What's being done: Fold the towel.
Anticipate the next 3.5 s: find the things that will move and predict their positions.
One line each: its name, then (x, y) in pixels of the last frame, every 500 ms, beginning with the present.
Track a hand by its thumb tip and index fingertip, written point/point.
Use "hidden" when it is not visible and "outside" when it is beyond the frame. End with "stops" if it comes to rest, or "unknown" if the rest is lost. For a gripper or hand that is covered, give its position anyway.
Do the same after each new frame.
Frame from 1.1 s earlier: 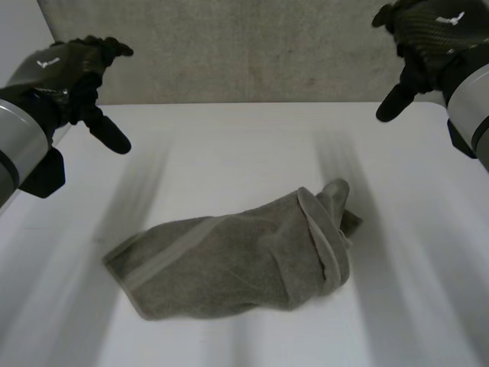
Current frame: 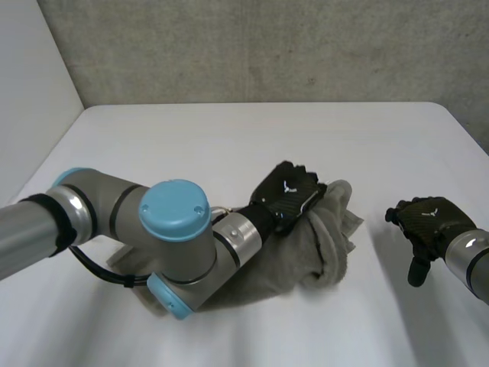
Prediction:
gray towel: (241, 255) (236, 224) (232, 205) (228, 204) (227, 193) (233, 205) (238, 217) (241, 218)
left robot hand: (314, 204)/(325, 188) (220, 161)/(227, 146) (167, 158)/(174, 140) (176, 215)/(189, 190) (174, 153)/(185, 136) (178, 213)/(195, 165) (182, 272)/(205, 194) (187, 287)/(205, 239)
right robot hand: (415, 283)/(387, 219) (355, 209)/(336, 164) (322, 175)/(306, 136) (332, 200)/(310, 148) (296, 268)/(278, 204) (301, 226)/(288, 185) (306, 184)/(297, 165) (339, 212)/(328, 190)

